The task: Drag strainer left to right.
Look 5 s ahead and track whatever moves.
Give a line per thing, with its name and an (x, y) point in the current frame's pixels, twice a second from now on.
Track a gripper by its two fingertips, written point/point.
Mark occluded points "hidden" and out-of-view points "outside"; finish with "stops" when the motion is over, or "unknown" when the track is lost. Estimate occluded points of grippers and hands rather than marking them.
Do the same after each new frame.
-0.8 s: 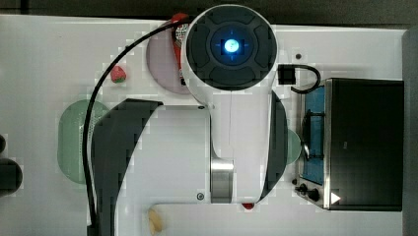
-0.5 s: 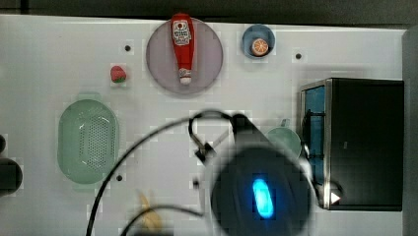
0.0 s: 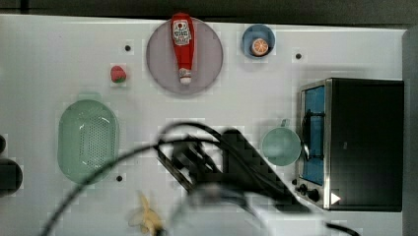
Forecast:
green oval strainer: (88, 141) (88, 141) (88, 141) (92, 141) (105, 139) (118, 137) (140, 138) (174, 140) (205, 140) (227, 141) (229, 143)
gripper: (230, 190)/(193, 147) (127, 159)/(107, 126) (78, 172)/(68, 141) (89, 160)/(86, 133) (119, 154)/(120, 129) (133, 150)/(134, 124) (158, 150)/(160, 125) (196, 156)/(198, 131) (227, 150)/(231, 124) (244, 156)/(245, 130) (239, 164)/(236, 137)

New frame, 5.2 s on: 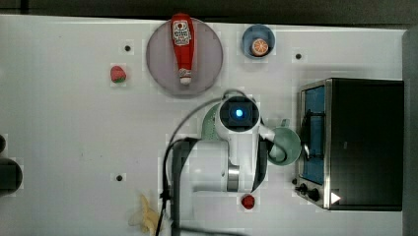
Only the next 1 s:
gripper: (238, 154)/(228, 126) (254, 142)/(228, 107) (277, 169)/(241, 129)

